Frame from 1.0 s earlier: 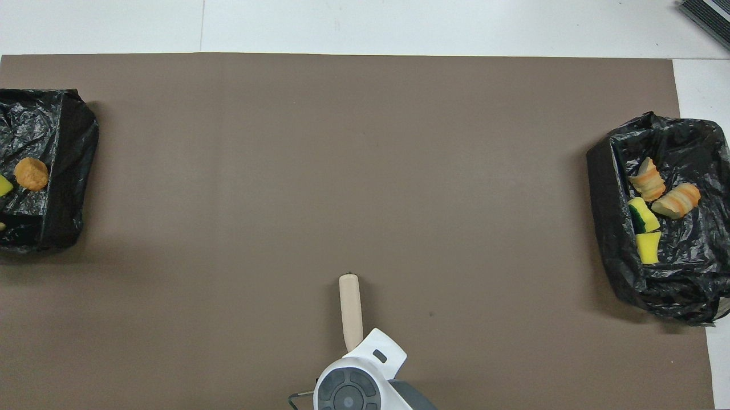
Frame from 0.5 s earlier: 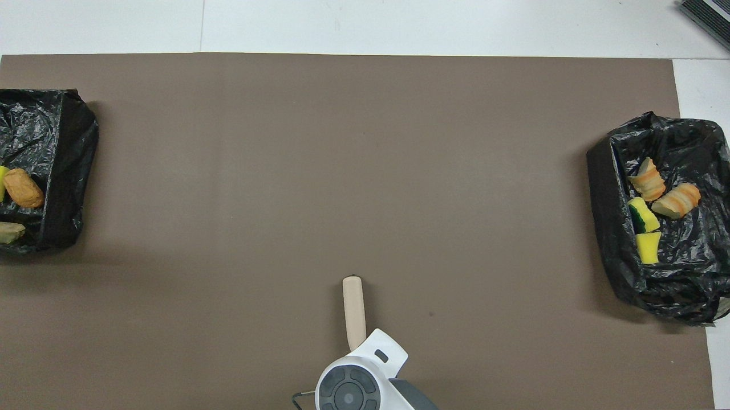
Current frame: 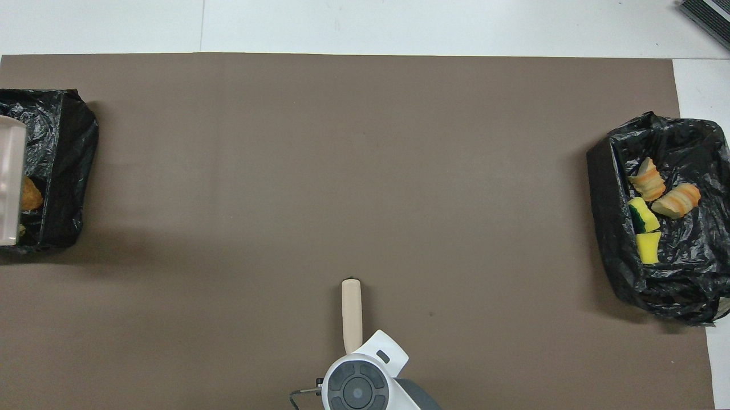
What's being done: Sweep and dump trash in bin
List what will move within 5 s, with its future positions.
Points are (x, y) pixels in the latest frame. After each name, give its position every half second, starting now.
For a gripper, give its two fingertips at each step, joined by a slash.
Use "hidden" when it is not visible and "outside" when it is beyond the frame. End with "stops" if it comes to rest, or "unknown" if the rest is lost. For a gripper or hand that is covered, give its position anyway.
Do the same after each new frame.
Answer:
beige dustpan: (2, 180) (48, 163) (168, 158) (239, 147) (301, 156) (331, 170) (346, 178) stops
robot's left gripper: outside outside (119, 178)/(114, 163) (208, 180)/(197, 169) (291, 192)/(277, 187) (333, 202)/(319, 201) (349, 204)/(333, 204) (334, 192)/(291, 194) (217, 205)/(172, 210) (146, 210)/(95, 209) (58, 200)/outside
robot's right gripper: (361, 381)/(349, 381) (362, 381)/(349, 382) (376, 370)/(341, 372) (424, 296)/(376, 299) (511, 233)/(462, 242) (630, 200)/(578, 204) (696, 204)/(637, 200) (718, 210)/(655, 201) (721, 215)/(657, 205) (728, 207)/(662, 197) (720, 204)/(655, 195)

